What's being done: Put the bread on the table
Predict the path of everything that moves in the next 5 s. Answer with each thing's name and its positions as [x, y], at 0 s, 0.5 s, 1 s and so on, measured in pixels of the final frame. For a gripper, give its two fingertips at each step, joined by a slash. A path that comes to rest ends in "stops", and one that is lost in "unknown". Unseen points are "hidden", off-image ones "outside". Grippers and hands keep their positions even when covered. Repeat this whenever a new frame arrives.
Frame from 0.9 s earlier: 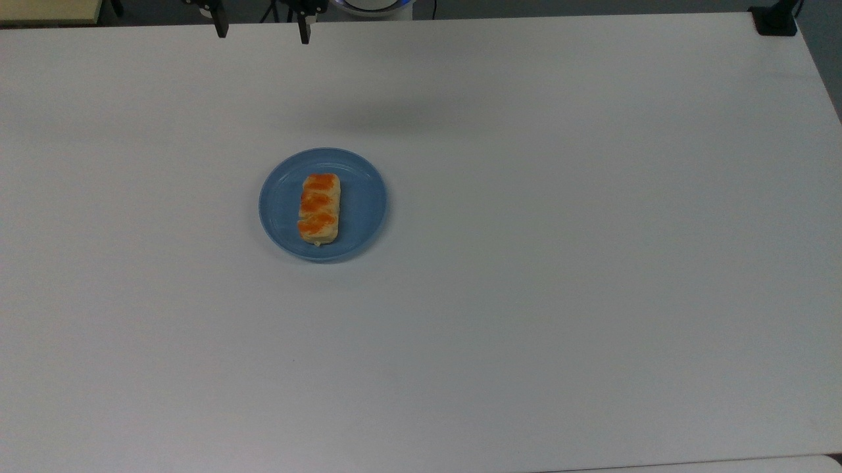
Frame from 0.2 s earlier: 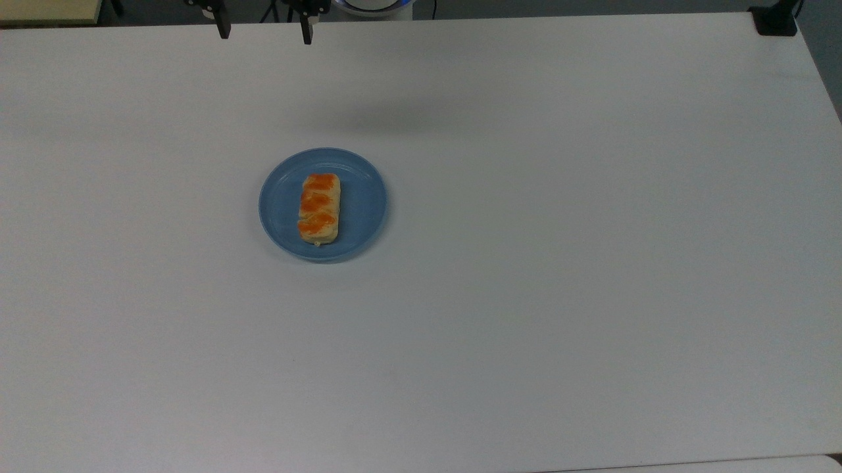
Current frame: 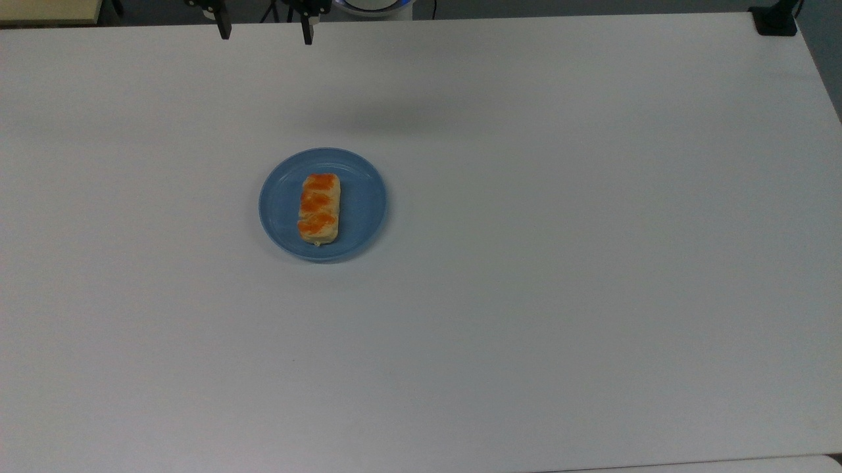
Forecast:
toy bread loaf: [320, 209] [320, 209] [320, 209] [320, 209] [320, 209] [320, 209] [318, 212] [294, 227] [297, 278] [312, 310] [316, 314]
gripper: [231, 40]/[304, 42] [234, 42]/[308, 44] [242, 58]/[312, 58] [256, 107]/[321, 105] [278, 171]/[338, 170] [300, 193]/[355, 193] [316, 198]/[340, 198] [288, 204]/[301, 205] [288, 268]/[303, 269] [315, 297]/[332, 297] [289, 289]/[348, 290]

